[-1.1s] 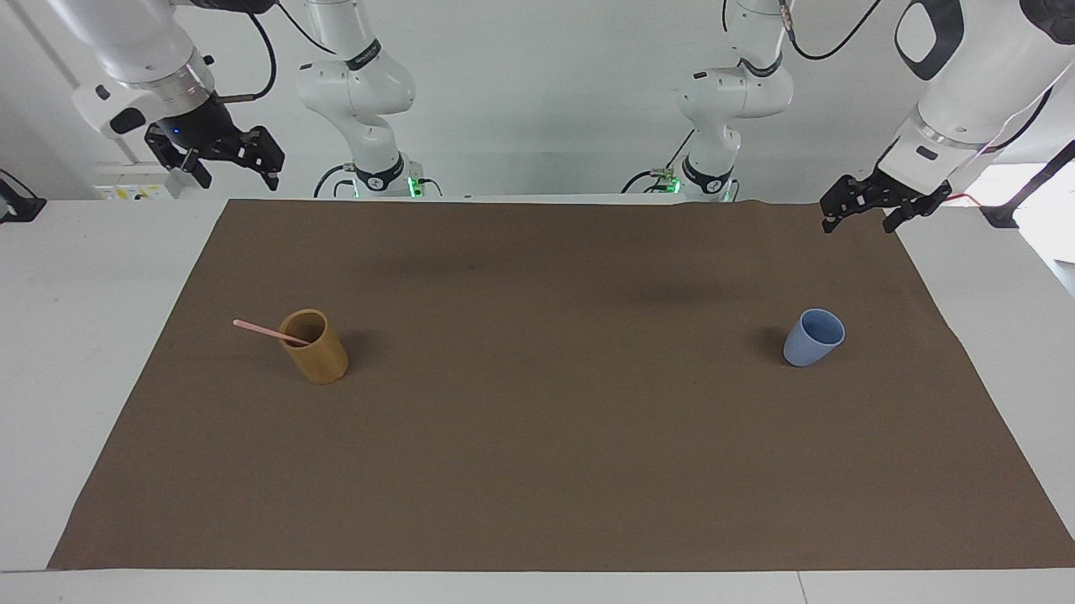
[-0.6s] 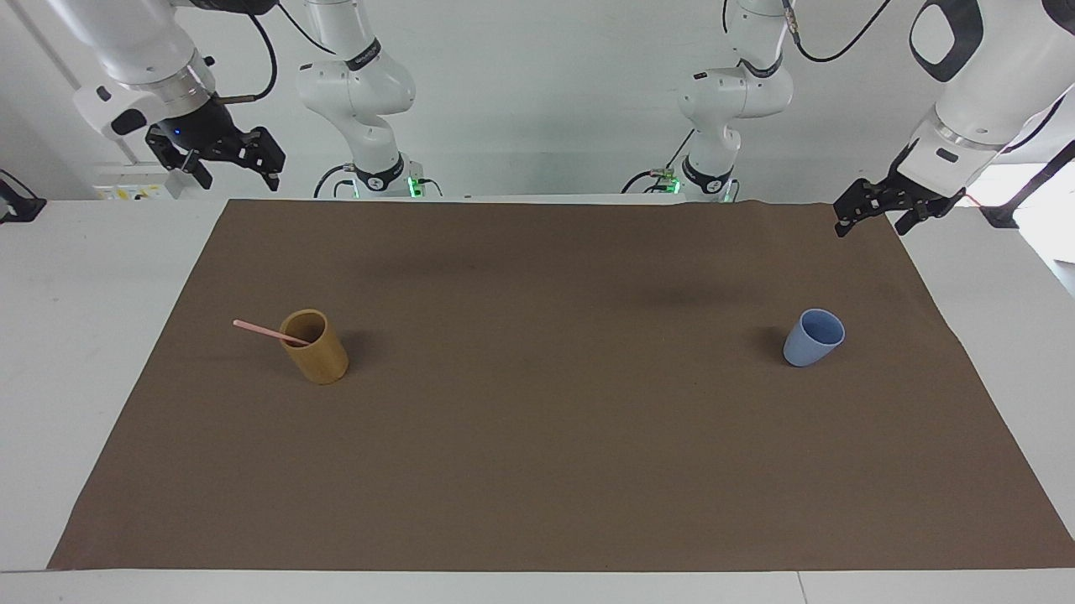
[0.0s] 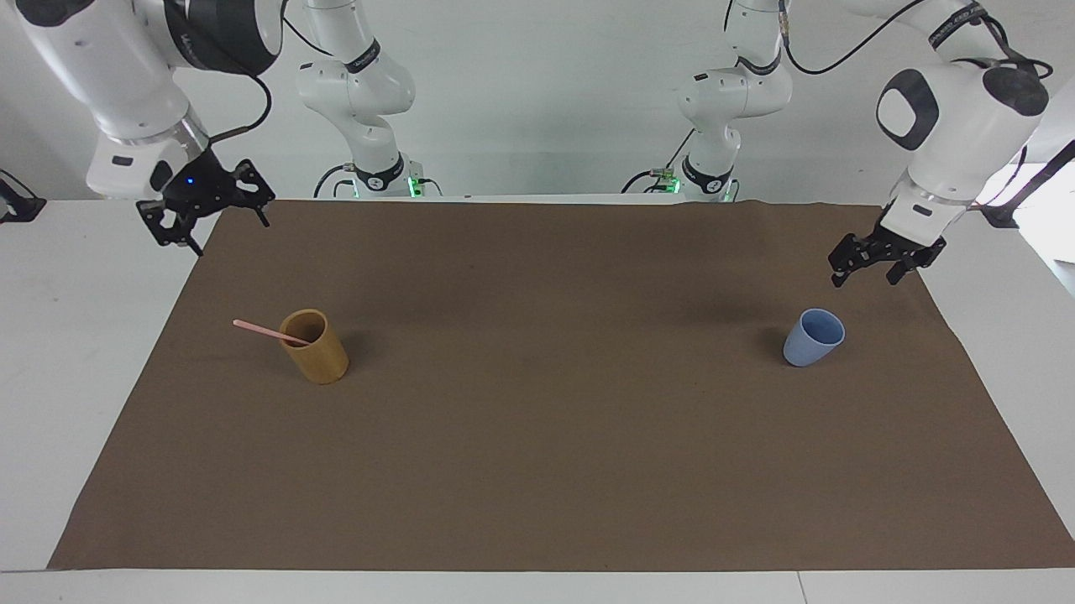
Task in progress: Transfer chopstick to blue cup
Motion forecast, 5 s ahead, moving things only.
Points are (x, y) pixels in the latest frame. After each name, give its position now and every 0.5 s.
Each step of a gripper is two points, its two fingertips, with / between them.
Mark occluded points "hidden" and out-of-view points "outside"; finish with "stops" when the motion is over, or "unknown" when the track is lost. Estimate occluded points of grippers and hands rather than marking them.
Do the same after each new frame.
pink chopstick: (284, 336) (284, 336) (284, 336) (286, 337) (287, 337) (279, 318) (277, 261) (333, 211) (444, 234) (533, 263) (542, 270)
blue cup: (813, 337) (813, 337) (813, 337) (806, 338) (723, 330) (610, 315) (578, 313) stops
robot's left gripper: (840, 283)/(891, 280) (821, 323)/(867, 320) (822, 332)/(860, 328) (830, 332)/(833, 332) (726, 329)/(728, 329) (611, 298)/(613, 298) (591, 303)/(596, 301) (576, 305)/(612, 292) (659, 290)/(704, 274) (836, 262)/(892, 255) (844, 259)/(903, 256)
robot's right gripper: (202, 253)/(263, 226) (226, 320)/(254, 273) (250, 347)/(251, 302) (258, 346)/(254, 310) (259, 339)/(258, 321) (252, 328)/(252, 324) (214, 229)/(214, 224) (283, 183)/(285, 179) (396, 205)/(399, 200) (509, 232)/(512, 229) (507, 241)/(510, 237)

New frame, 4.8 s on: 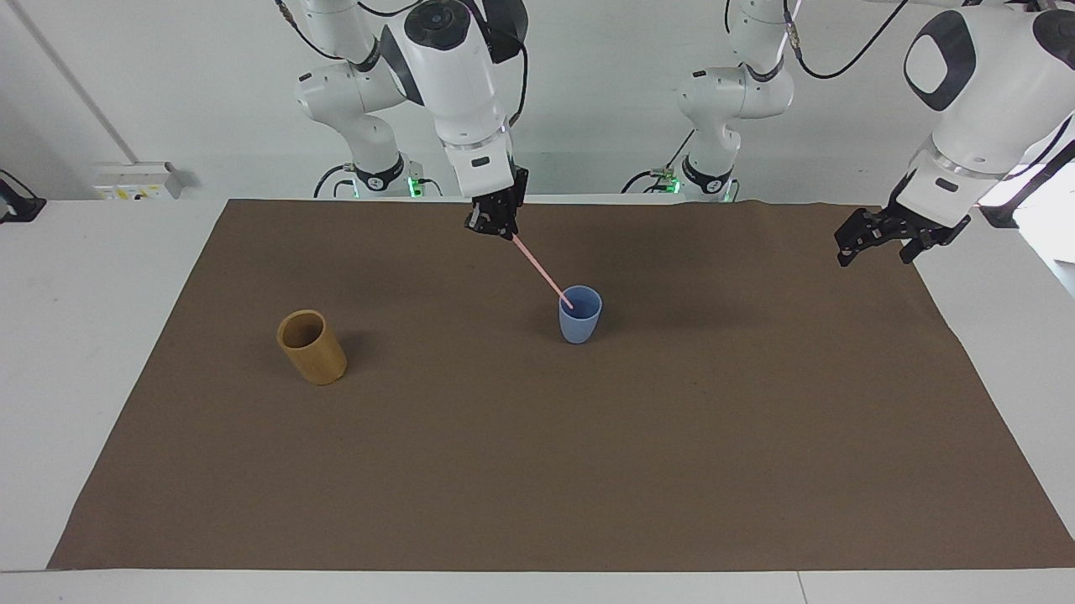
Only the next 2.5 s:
robot's right gripper: (508, 239)/(511, 235) (515, 247)/(518, 244) (519, 247)/(523, 241) (469, 261)/(506, 229) (342, 262)/(399, 234) (202, 214)/(273, 206)

